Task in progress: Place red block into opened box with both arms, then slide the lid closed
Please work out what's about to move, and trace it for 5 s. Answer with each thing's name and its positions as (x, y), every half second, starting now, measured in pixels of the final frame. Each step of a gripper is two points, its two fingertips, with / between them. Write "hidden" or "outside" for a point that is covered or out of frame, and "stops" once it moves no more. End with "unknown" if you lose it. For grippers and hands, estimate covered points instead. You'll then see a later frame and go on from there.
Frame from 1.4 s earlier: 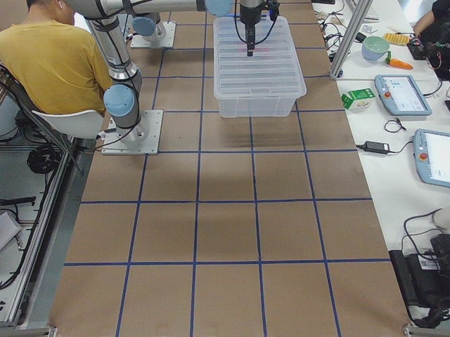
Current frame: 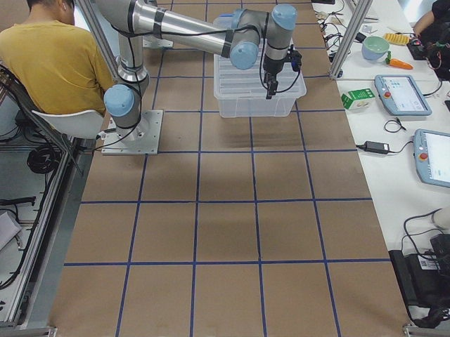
clear plastic box lid: (256, 56) (256, 58) (256, 60) (257, 62) (258, 67) (258, 71) (259, 75) (259, 78) (259, 80) stops
robot's left gripper: outside outside outside outside outside outside outside (244, 8)/(247, 14) (243, 17)/(247, 23) (242, 22)/(246, 28) (245, 25)/(247, 28)
robot's right gripper: (266, 81)/(268, 96) (266, 96)/(269, 111) (268, 99)/(271, 114) (269, 104)/(272, 120) (270, 109)/(274, 125) (271, 114)/(274, 131) (271, 121)/(274, 138) (271, 125)/(273, 142) (271, 128)/(272, 146) (271, 128)/(272, 146) (275, 111)/(276, 130)

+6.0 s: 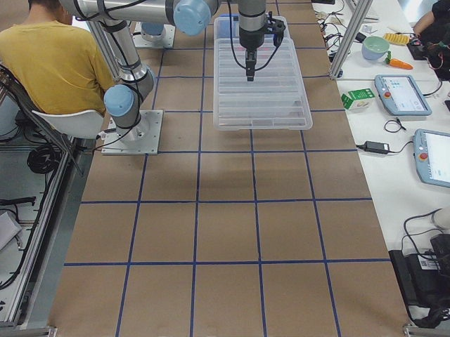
robot's left gripper: outside/(255, 0) (254, 2)/(254, 5) (249, 20)/(249, 23) (246, 29)/(246, 32) (246, 27)/(246, 33) (252, 12)/(252, 20) outside outside outside stops
robot's right gripper: (253, 61)/(251, 78) (249, 39)/(246, 55) stops

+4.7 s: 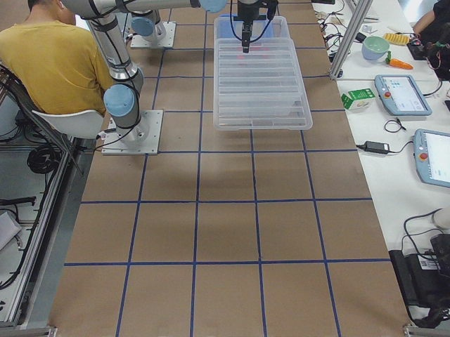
clear plastic box lid: (259, 82) (259, 82) (259, 82) (259, 82) (259, 82) (259, 81) (259, 80) (259, 79) (258, 70) (257, 61) (256, 57)
robot's right gripper: (249, 38)/(246, 52) (249, 38)/(246, 52) (254, 42)/(252, 57) (260, 79)/(261, 97) (260, 123)/(264, 142) (257, 139)/(261, 159) (257, 138)/(258, 157) (259, 129)/(259, 148) (261, 121)/(261, 139) (262, 106)/(262, 123) (262, 101)/(263, 117)

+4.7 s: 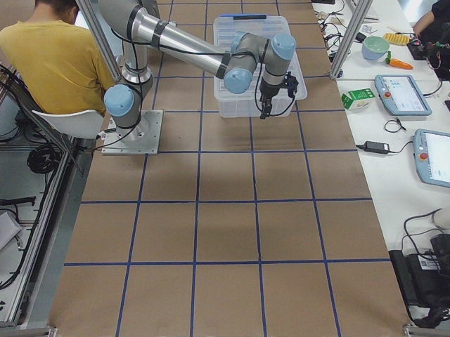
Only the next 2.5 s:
robot's right gripper: (262, 102)/(262, 118) (262, 99)/(263, 115) (264, 95)/(266, 111) (261, 71)/(263, 87) (246, 47)/(247, 62) (244, 41)/(244, 56)

